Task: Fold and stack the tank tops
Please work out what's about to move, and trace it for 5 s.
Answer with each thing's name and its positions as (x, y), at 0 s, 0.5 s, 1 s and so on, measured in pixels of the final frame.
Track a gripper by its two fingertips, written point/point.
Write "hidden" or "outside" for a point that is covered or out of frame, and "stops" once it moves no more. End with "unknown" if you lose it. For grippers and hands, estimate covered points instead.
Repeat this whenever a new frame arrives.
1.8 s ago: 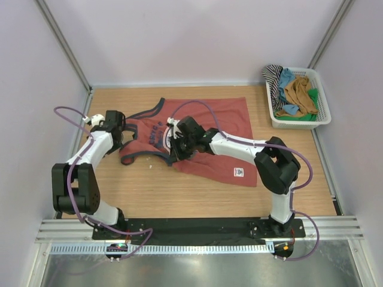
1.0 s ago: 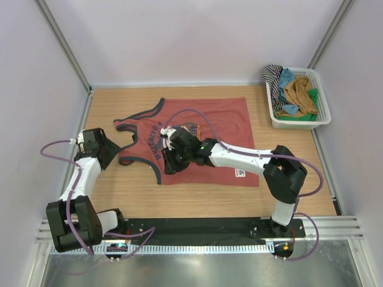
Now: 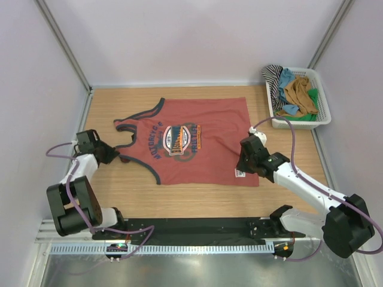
robot's left gripper: (117, 153)/(118, 153) (103, 157)/(111, 145) (118, 154)/(128, 144) (128, 164)/(140, 156) (130, 165)/(142, 157) (133, 167)/(145, 160) (147, 176)/(158, 172) (148, 180)/(158, 176) (149, 180)/(160, 176) (151, 181)/(159, 178) (156, 179)/(156, 179)
robot's right gripper: (238, 166)/(241, 166) (247, 170)/(256, 174) (246, 152)/(252, 155) (240, 139)/(246, 141) (245, 140)/(245, 140) (247, 135)/(253, 137) (249, 146)/(256, 149) (245, 176)/(253, 179) (249, 185)/(255, 188) (254, 186)/(254, 186) (253, 183)/(253, 183)

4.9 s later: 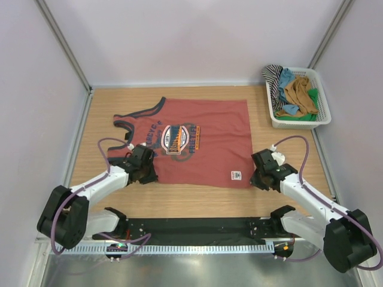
red tank top with dark trim: (190, 143) (190, 142) (190, 142) (191, 141) (191, 139) (189, 136) stops
robot's left gripper: (156, 179)/(156, 179) (155, 175)/(156, 175) (157, 172)/(157, 172) (159, 182)/(159, 182) (158, 158)/(158, 158) (156, 145)/(156, 145) (158, 134)/(158, 134) (149, 132)/(161, 126) (138, 154)/(149, 146) (122, 159)/(130, 148) (116, 166)/(121, 154)
robot's right gripper: (253, 184)/(253, 184) (255, 171)/(255, 171) (256, 163)/(256, 163) (259, 172)/(259, 172) (261, 149)/(261, 149) (258, 134)/(258, 134) (253, 125)/(253, 125) (248, 126)/(258, 131) (248, 150)/(258, 155) (250, 152)/(252, 153) (258, 151)/(258, 151)

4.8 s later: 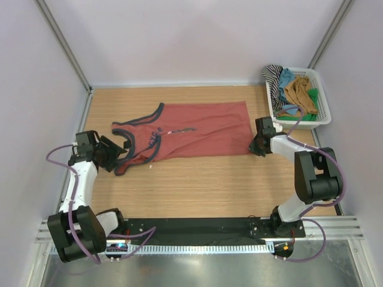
red tank top with dark trim: (188, 134) (190, 134) (193, 133) (194, 133) (194, 134) (196, 139) (196, 142) (195, 145) stops
robot's left gripper: (119, 162)/(125, 151) (123, 173)/(127, 163) (120, 182)/(123, 173) (128, 175)/(128, 174) (109, 162)/(109, 162) (106, 164)/(106, 164) (96, 172)/(101, 157) (124, 139)/(134, 128) (158, 118)/(168, 113) (165, 110)/(175, 106) (168, 113)/(179, 109)
robot's right gripper: (253, 152)/(253, 152) (260, 151)/(260, 151) (260, 151)/(260, 151) (260, 151)/(260, 151) (261, 152)/(261, 152) (264, 161)/(264, 161) (262, 168)/(270, 174) (262, 147)/(268, 151) (256, 116)/(262, 119) (252, 118)/(258, 120) (257, 119)/(260, 120)

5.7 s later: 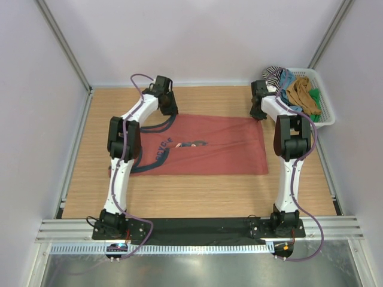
red tank top with dark trim: (196, 146) (196, 146) (195, 148) (191, 153) (189, 156) stops
robot's left gripper: (174, 114)/(178, 113) (176, 115)/(176, 115) (171, 116)/(171, 116) (169, 134)/(169, 134) (167, 150)/(167, 150) (166, 162)/(167, 162) (153, 166)/(166, 163) (129, 157)/(143, 147) (128, 131)/(139, 122) (132, 131)/(139, 126) (127, 138)/(127, 138)
robot's right gripper: (258, 119)/(258, 119) (258, 119)/(258, 120) (261, 117)/(261, 117) (264, 133)/(264, 133) (265, 149)/(266, 149) (264, 162)/(267, 164) (262, 156)/(269, 161) (262, 165)/(262, 165) (260, 158)/(264, 160) (258, 153)/(264, 155) (255, 154)/(264, 158)

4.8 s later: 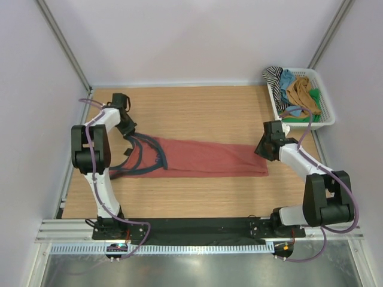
red tank top with dark trim: (189, 158) (190, 158) (190, 158) (190, 158) (191, 158) (193, 157) (188, 151) (177, 152) (170, 156) stops
robot's left gripper: (132, 134)/(132, 134) (119, 143)/(119, 143) (107, 163)/(118, 148) (113, 185)/(121, 165) (120, 176)/(122, 156) (120, 153)/(122, 137) (131, 125)/(131, 125) (157, 100)/(157, 100) (184, 101)/(191, 87) (157, 84)/(168, 70) (143, 136)/(153, 123)
robot's right gripper: (258, 153)/(264, 156) (255, 154)/(263, 158) (255, 153)/(263, 157) (255, 152)/(264, 156) (256, 150)/(264, 154) (257, 155)/(266, 160) (259, 160)/(265, 164) (218, 184)/(220, 184) (177, 204)/(194, 201) (195, 160)/(206, 160) (186, 129)/(195, 131)

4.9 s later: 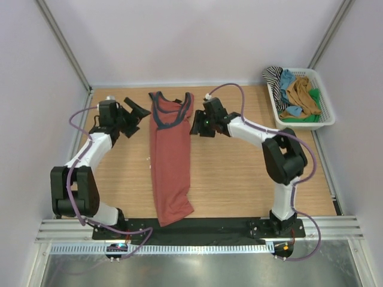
red tank top with dark trim: (171, 157) (171, 157) (186, 151) (192, 148) (192, 148) (193, 149) (196, 149) stops
robot's left gripper: (140, 127)/(150, 113) (148, 142)/(157, 133) (165, 142)/(175, 135) (168, 154)/(181, 148) (162, 176)/(175, 171) (161, 187)/(174, 183) (167, 198)/(181, 196) (171, 201)/(185, 199) (172, 200)/(181, 199) (171, 206)/(177, 205) (175, 207)/(183, 205)
robot's right gripper: (190, 134)/(199, 135) (182, 126)/(186, 127) (202, 124)/(202, 124) (213, 117)/(222, 121) (205, 169)/(216, 171) (199, 189)/(200, 189) (210, 190)/(218, 191) (210, 202)/(217, 202) (206, 204)/(211, 204) (210, 202)/(210, 202) (212, 206)/(212, 206)

